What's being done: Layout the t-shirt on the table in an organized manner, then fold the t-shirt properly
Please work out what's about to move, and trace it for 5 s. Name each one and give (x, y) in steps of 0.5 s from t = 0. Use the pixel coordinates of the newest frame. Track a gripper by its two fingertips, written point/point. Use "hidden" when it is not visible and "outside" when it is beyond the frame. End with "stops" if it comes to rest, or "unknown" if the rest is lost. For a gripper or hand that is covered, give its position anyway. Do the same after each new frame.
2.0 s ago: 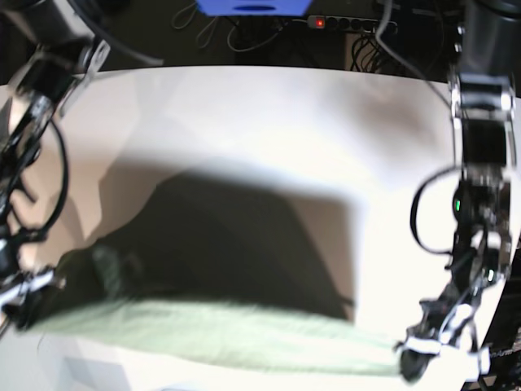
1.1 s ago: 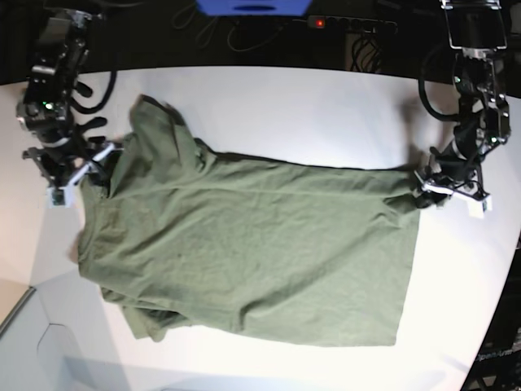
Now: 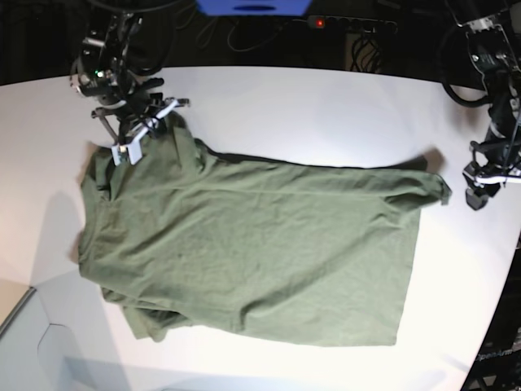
green t-shirt: (243, 241) (243, 231) (243, 231) (243, 229) (242, 221) (242, 219) (244, 215) (245, 212) (249, 208) (253, 205) (257, 203)
robot's left gripper: (488, 196)/(476, 209) (502, 207)/(491, 221) (482, 224)/(471, 238) (459, 218)/(448, 232) (438, 230)/(426, 243) (407, 181)/(394, 192) (375, 141)/(359, 148) (401, 165)/(384, 172) (422, 144)/(410, 155) (445, 149)/(432, 158) (472, 160)/(458, 171)
robot's right gripper: (162, 137)/(161, 137) (159, 89)/(158, 89) (154, 135)/(153, 136) (164, 95)/(163, 95) (132, 73)/(131, 73) (119, 81)/(118, 81) (118, 86)/(118, 86) (118, 91)/(117, 91) (111, 98)/(111, 98) (79, 114)/(78, 114) (105, 143)/(104, 143)

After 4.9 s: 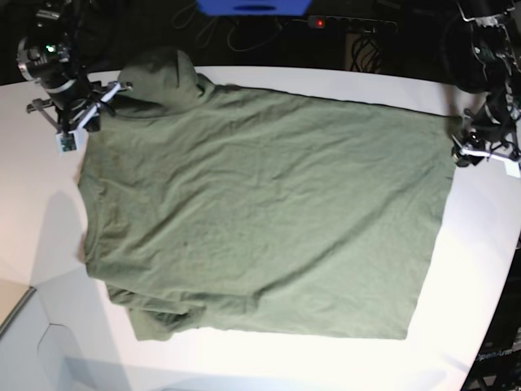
green t-shirt: (257, 203) (257, 203) (258, 196) (259, 192) (260, 191) (259, 191) (254, 195) (250, 198) stops
robot's left gripper: (472, 156)/(458, 167) (459, 179)/(446, 191) (456, 156)/(444, 167) (462, 143)/(448, 153) (480, 158)/(466, 168) (475, 154)/(460, 164) (464, 153)/(450, 164) (451, 133)/(436, 143) (432, 138)/(417, 147) (451, 140)/(434, 148) (434, 160)/(434, 161)
robot's right gripper: (98, 131)/(97, 131) (136, 154)/(135, 155) (131, 124)/(130, 124) (143, 91)/(143, 91) (102, 140)/(101, 140) (102, 165)/(102, 165) (82, 188)/(81, 189) (89, 182)/(88, 182) (94, 173)/(94, 173) (82, 170)/(81, 170) (83, 169)/(83, 169)

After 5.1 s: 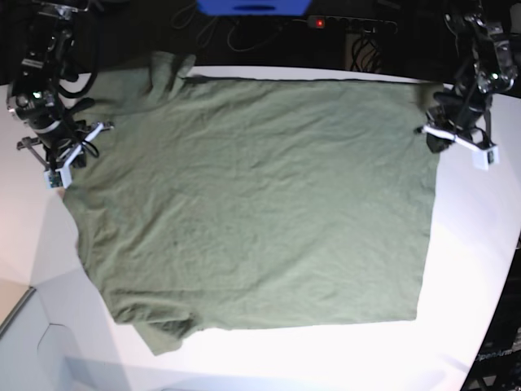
robot's left gripper: (432, 149)/(431, 149) (430, 126)/(430, 126) (434, 128)/(434, 128) (436, 145)/(436, 145) (458, 136)/(432, 145) (477, 108)/(450, 115) (456, 110)/(429, 112) (446, 109)/(435, 110) (437, 109)/(435, 109) stops
robot's right gripper: (83, 166)/(83, 166) (84, 166)/(83, 166) (84, 166)/(83, 166) (84, 146)/(84, 146) (78, 132)/(61, 135) (76, 104)/(50, 107) (74, 103)/(47, 105) (73, 102)/(47, 104) (102, 84)/(76, 90) (111, 73)/(85, 79) (114, 81)/(86, 86)

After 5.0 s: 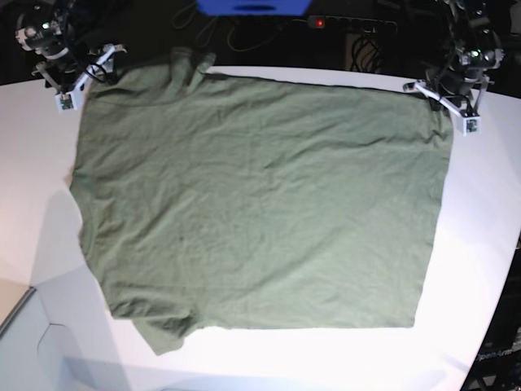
green t-shirt: (253, 201) (253, 201) (250, 203) (246, 214) (245, 223) (246, 228) (247, 233) stops
robot's left gripper: (435, 109)/(433, 109) (435, 109)/(433, 109) (442, 134)/(440, 134) (441, 151)/(439, 151) (443, 167)/(441, 167) (452, 174)/(451, 174) (448, 185)/(446, 186) (443, 185)/(442, 186) (442, 199)/(440, 200) (443, 207)/(441, 208) (453, 203)/(434, 210)
robot's right gripper: (114, 81)/(86, 86) (114, 86)/(113, 86) (91, 108)/(90, 108) (79, 140)/(77, 140) (82, 169)/(80, 169) (78, 187)/(76, 187) (90, 200)/(89, 200) (92, 208)/(90, 208) (96, 210)/(95, 210) (97, 210)/(96, 211) (92, 210)/(91, 210)

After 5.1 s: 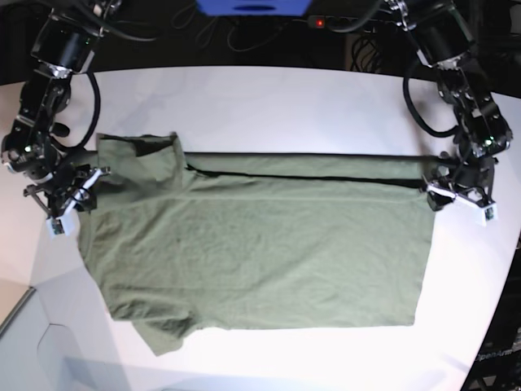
green t-shirt: (247, 237) (247, 237) (247, 237) (247, 237) (247, 237) (247, 237) (247, 237) (248, 236) (248, 234) (245, 224) (240, 209)
robot's left gripper: (455, 201)/(432, 209) (460, 171)/(426, 182) (453, 165)/(422, 177) (450, 167)/(425, 176) (436, 172)/(434, 173) (436, 170)/(435, 171) (436, 170)/(435, 171) (437, 171)/(436, 171) (437, 170)/(435, 170) (437, 155)/(436, 156) (443, 147)/(442, 148)
robot's right gripper: (96, 208)/(87, 210) (75, 201)/(54, 202) (68, 181)/(47, 181) (70, 171)/(49, 172) (87, 172)/(66, 175) (87, 166)/(63, 169) (91, 170)/(66, 172) (91, 170)/(70, 171) (81, 163)/(79, 163) (72, 152)/(70, 152) (59, 140)/(57, 141)

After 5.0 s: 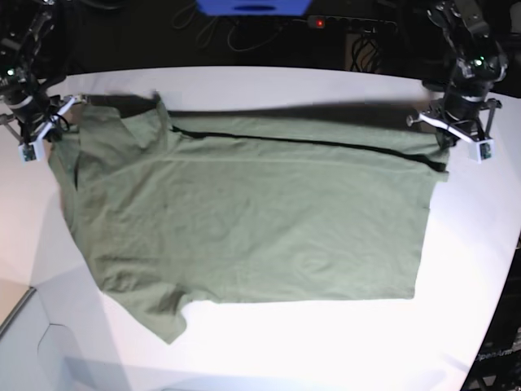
green t-shirt: (240, 209) (234, 212) (242, 223) (239, 219) (239, 205) (241, 193) (242, 187) (243, 183) stops
robot's left gripper: (443, 147)/(442, 148) (448, 165)/(446, 165) (463, 201)/(461, 201) (461, 194)/(460, 194) (450, 147)/(448, 147) (438, 117)/(437, 117) (438, 117)/(437, 117) (439, 112)/(438, 112) (447, 108)/(433, 111) (452, 104)/(437, 107) (462, 108)/(447, 111)
robot's right gripper: (59, 140)/(57, 141) (47, 170)/(45, 171) (55, 193)/(54, 194) (43, 194)/(42, 195) (54, 135)/(52, 135) (64, 104)/(62, 105) (66, 97)/(64, 97) (66, 97)/(63, 98) (68, 97)/(58, 99) (65, 100)/(47, 103) (63, 103)/(41, 107)

